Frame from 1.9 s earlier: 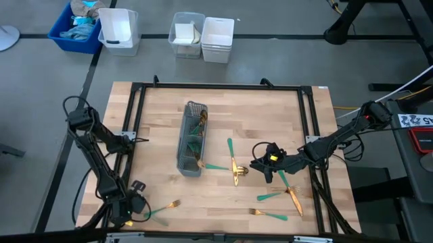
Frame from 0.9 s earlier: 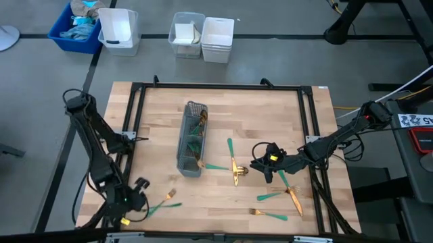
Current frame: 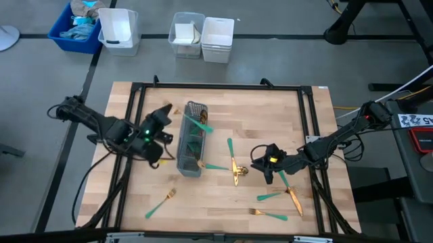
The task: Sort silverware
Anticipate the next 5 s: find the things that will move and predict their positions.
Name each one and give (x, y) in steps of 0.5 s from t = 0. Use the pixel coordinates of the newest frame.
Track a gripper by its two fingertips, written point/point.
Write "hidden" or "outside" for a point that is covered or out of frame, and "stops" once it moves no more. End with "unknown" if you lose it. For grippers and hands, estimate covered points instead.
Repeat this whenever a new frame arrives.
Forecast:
green-handled gold fork: (194, 121) (185, 101) (187, 99) (188, 98) (188, 96) (192, 98) (203, 107) (214, 113) (217, 120) (218, 124) (218, 125)
robot's left gripper: (171, 104)/(171, 104) (162, 88)/(162, 88) (156, 81)/(156, 81) (168, 80)/(168, 80) (169, 79)/(169, 79) (173, 77)/(173, 77) (189, 90)/(189, 90) (203, 96)/(203, 96) (206, 103)/(206, 103) stops
robot's right gripper: (251, 166)/(252, 162) (251, 165)/(252, 162) (251, 160)/(252, 157) (247, 130)/(250, 128) (243, 108)/(244, 106) (236, 97)/(237, 93) (227, 97)/(227, 94) (217, 117)/(216, 115) (216, 115)/(214, 113) (216, 119)/(215, 117) (215, 133)/(214, 131)

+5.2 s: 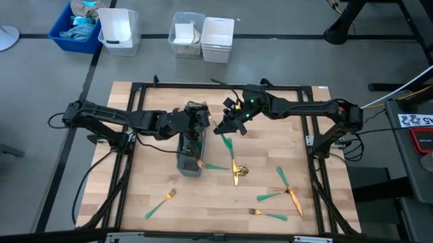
green-handled gold fork: (218, 126) (216, 121) (215, 116) (214, 111) (215, 107) (214, 108) (213, 110) (212, 111) (213, 112) (209, 108) (195, 99)
robot's left gripper: (207, 106)/(207, 106) (207, 106)/(206, 106) (207, 103)/(205, 107) (206, 102)/(206, 108) (200, 102)/(203, 108) (189, 92)/(193, 98) (200, 101)/(201, 106) (207, 102)/(208, 108) (212, 102)/(213, 105) (209, 102)/(209, 102) (190, 88)/(191, 88)
robot's right gripper: (215, 134)/(214, 132) (214, 132)/(213, 131) (212, 126)/(212, 126) (211, 114)/(211, 114) (212, 107)/(212, 107) (212, 111)/(212, 111) (210, 113)/(210, 113) (209, 115)/(210, 114) (210, 116)/(210, 115) (209, 116)/(210, 113) (210, 121)/(211, 115)

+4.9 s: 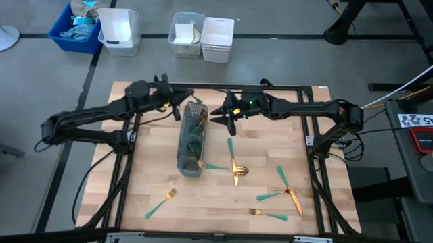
green-handled gold fork: (195, 98) (196, 105) (197, 110) (200, 112) stops
robot's left gripper: (193, 90)/(193, 90) (192, 99)/(192, 99) (195, 103)/(196, 105) (185, 97)/(187, 103) (160, 143)/(159, 146) (162, 167)/(162, 170) (168, 176)/(167, 181) (172, 188)/(170, 193) (175, 189)/(174, 194) (173, 196)/(173, 196) (180, 203)/(180, 203)
robot's right gripper: (210, 120)/(210, 114) (210, 121)/(211, 115) (211, 121)/(211, 115) (212, 124)/(212, 118) (216, 135)/(216, 130) (219, 161)/(218, 155) (222, 175)/(223, 168) (227, 184)/(227, 177) stops

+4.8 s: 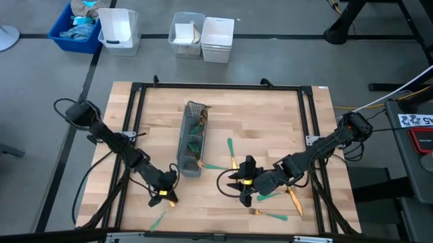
green-handled gold fork: (163, 215) (177, 191) (186, 133) (193, 108) (196, 108) (197, 112) stops
robot's left gripper: (177, 202)/(177, 202) (181, 178)/(181, 178) (185, 112)/(185, 112) (194, 92)/(194, 93) (200, 98)/(200, 99) (199, 98)/(200, 103) (193, 112)/(194, 117) (192, 144)/(191, 149) (191, 148)/(190, 153) stops
robot's right gripper: (227, 185)/(229, 178) (231, 182)/(233, 175) (232, 181)/(234, 174) (231, 180)/(233, 173) (232, 180)/(234, 173) (236, 192)/(237, 186) (245, 206)/(246, 199) (252, 207)/(251, 200) (252, 211)/(250, 204) (250, 210)/(247, 203) (250, 215)/(248, 208)

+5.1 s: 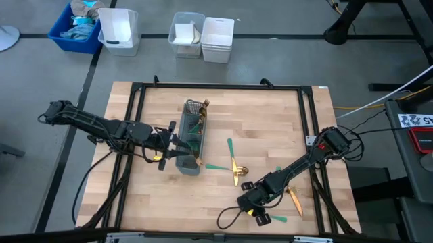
green-handled gold fork: (267, 216) (268, 215) (245, 187) (219, 150) (207, 120) (198, 108) (199, 111) stops
robot's left gripper: (191, 149)/(190, 154) (191, 148)/(190, 153) (179, 136)/(177, 141) (170, 131)/(169, 136) (173, 134)/(172, 139) (176, 136)/(175, 142) (176, 136)/(175, 142) (177, 132)/(176, 137) (184, 137)/(184, 142) (197, 158)/(196, 163) (206, 186)/(204, 191)
robot's right gripper: (250, 215)/(248, 209) (249, 212)/(249, 211) (231, 194)/(231, 194) (194, 135)/(194, 135) (186, 82)/(186, 82) (179, 89)/(179, 89) (184, 93)/(184, 91) (200, 93)/(201, 88) (238, 141)/(239, 137) (249, 163)/(250, 158) (254, 172)/(255, 168)

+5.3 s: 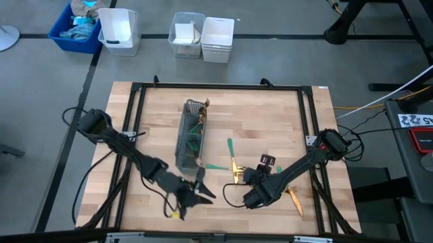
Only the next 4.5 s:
robot's left gripper: (215, 198)/(213, 203) (225, 200)/(222, 204) (230, 185)/(228, 189) (233, 172)/(232, 176) (234, 167)/(233, 171) (232, 166)/(230, 169) (231, 163)/(230, 167) (233, 169)/(232, 173) stops
robot's right gripper: (258, 171)/(259, 168) (263, 179)/(264, 175) (252, 168)/(253, 164) (243, 157)/(244, 153) (239, 159)/(240, 156) (237, 163)/(238, 159) (235, 160)/(237, 157) (237, 156)/(239, 153) (235, 160)/(237, 157) (232, 163)/(234, 161)

